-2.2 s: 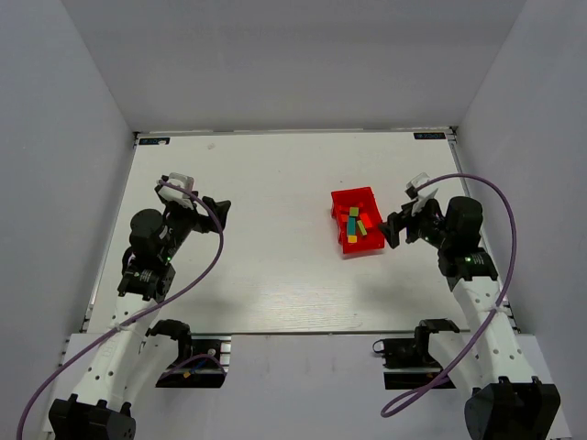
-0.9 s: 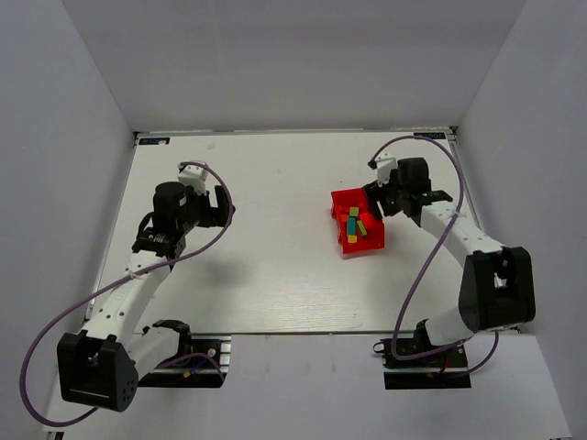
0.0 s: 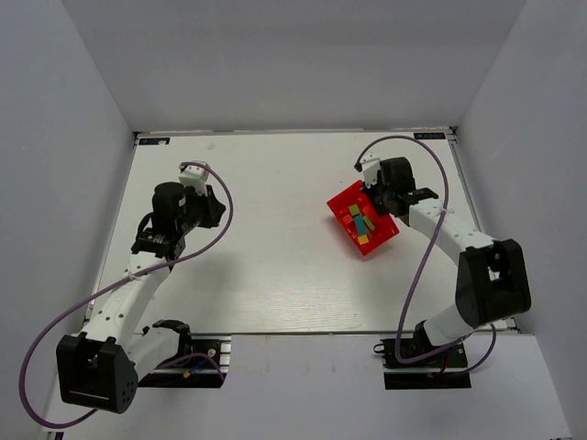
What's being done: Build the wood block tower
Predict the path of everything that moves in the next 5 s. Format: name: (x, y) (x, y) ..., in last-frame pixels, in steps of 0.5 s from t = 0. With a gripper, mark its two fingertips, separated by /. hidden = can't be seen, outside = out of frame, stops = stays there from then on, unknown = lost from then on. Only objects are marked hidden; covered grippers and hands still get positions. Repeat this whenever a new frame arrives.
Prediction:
red plastic bin: (362, 218) (362, 200) (360, 195) (358, 190) (363, 191) (375, 196) (387, 201) stops
green cube: (354, 210) (347, 190) (324, 194) (301, 198) (293, 200) (293, 200) (293, 200) (293, 200) (293, 200) (293, 200) hidden
green rectangular block: (369, 223) hidden hidden (271, 256) (262, 261) (259, 263) stops
long teal block: (360, 225) (367, 204) hidden hidden hidden hidden (329, 219) stops
yellow cube: (363, 239) (371, 218) hidden hidden hidden hidden (319, 249) stops
long red block: (350, 225) (350, 207) (327, 212) (305, 217) (293, 221) stops
short red rectangular block: (371, 214) hidden hidden (291, 243) (288, 246) stops
small red cube: (345, 213) (349, 193) hidden hidden hidden hidden (334, 208) stops
robot's left gripper: (221, 206)/(225, 206) (219, 207)/(232, 209) (221, 209)/(234, 212) (222, 209)/(235, 211) (222, 209)/(235, 212) (223, 213)/(236, 216) (230, 217)/(242, 220) (233, 219)/(245, 223) (253, 216)/(257, 217) (275, 216)/(290, 230) (289, 209)/(300, 221)
robot's right gripper: (375, 204)/(377, 202) (372, 177)/(373, 175) (361, 178)/(361, 177) (348, 185)/(347, 184) (349, 179)/(348, 177) (427, 127)/(430, 125) (404, 194)/(407, 193) (398, 200)/(411, 199) (408, 166)/(422, 162) (356, 215)/(366, 198) (349, 216)/(358, 200)

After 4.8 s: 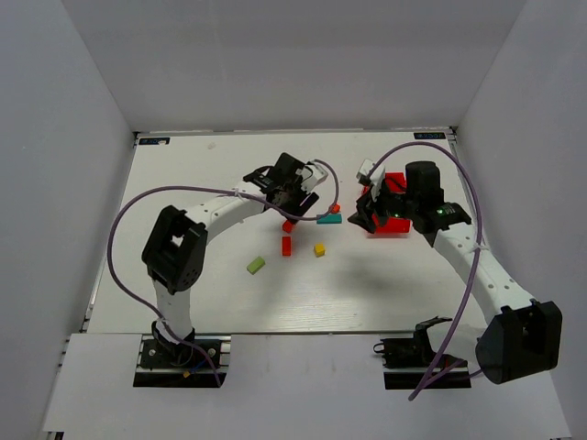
long red block: (293, 221) (293, 221) (292, 220) (291, 220) (293, 218) (297, 213) (295, 208) (295, 212) stops
robot's left gripper: (284, 202)/(299, 217) (288, 214)/(297, 224) (288, 218)/(296, 228) (289, 219)/(293, 225) (287, 216)/(290, 222) (294, 208)/(295, 215) stops

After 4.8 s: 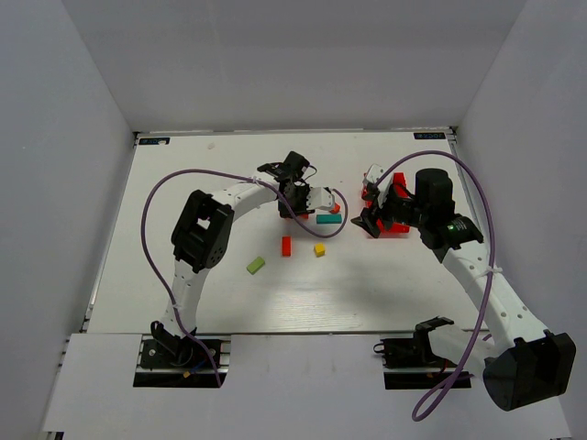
robot's left gripper: (293, 209)/(293, 217) (293, 207)/(293, 215) (291, 202)/(292, 220) (290, 199)/(291, 220) (284, 187)/(288, 203) (276, 166)/(295, 177) (279, 185)/(298, 191) (282, 193)/(299, 198) stops
robot's right gripper: (351, 218)/(363, 197) (351, 218)/(363, 197) (351, 219)/(363, 197) (351, 219)/(363, 197) (352, 219)/(363, 197) (361, 206)/(362, 204) stops

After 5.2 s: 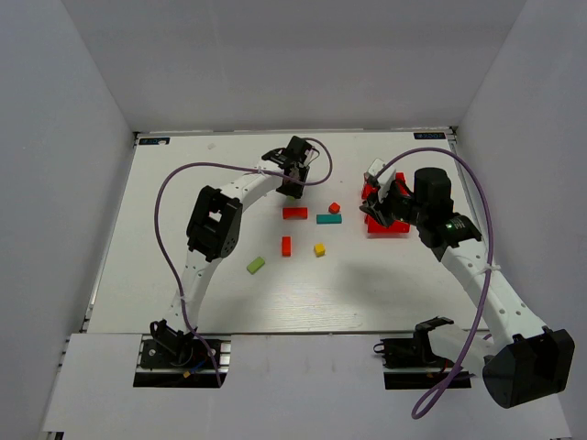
robot's left gripper: (288, 194)/(296, 196) (288, 184)/(294, 187) (285, 178)/(289, 185) (285, 196)/(285, 204) (280, 200)/(279, 208) (276, 202)/(276, 209) (276, 208)/(276, 215) stops

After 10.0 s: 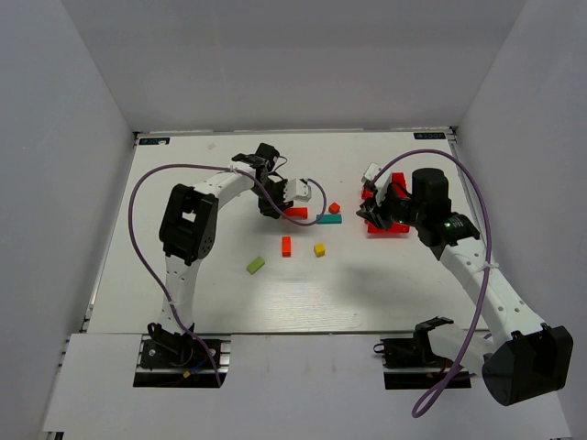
long teal block: (329, 219) (329, 219) (329, 219) (329, 219) (329, 219) (329, 219) (329, 219) hidden hidden (325, 213) (296, 190)
robot's left gripper: (279, 211)/(278, 217) (279, 212)/(279, 218) (279, 212)/(279, 218) (278, 206)/(278, 228) (274, 183)/(278, 209) (239, 211)/(241, 214) (227, 227)/(243, 238) stops
robot's right gripper: (357, 211)/(360, 206) (357, 211)/(360, 206) (357, 211)/(360, 206) (357, 211)/(360, 206) (353, 218)/(364, 200) (350, 225)/(351, 224) (327, 225)/(327, 208) (322, 226)/(321, 209) (326, 221)/(326, 211) (323, 218)/(322, 211) (293, 194)/(292, 187)

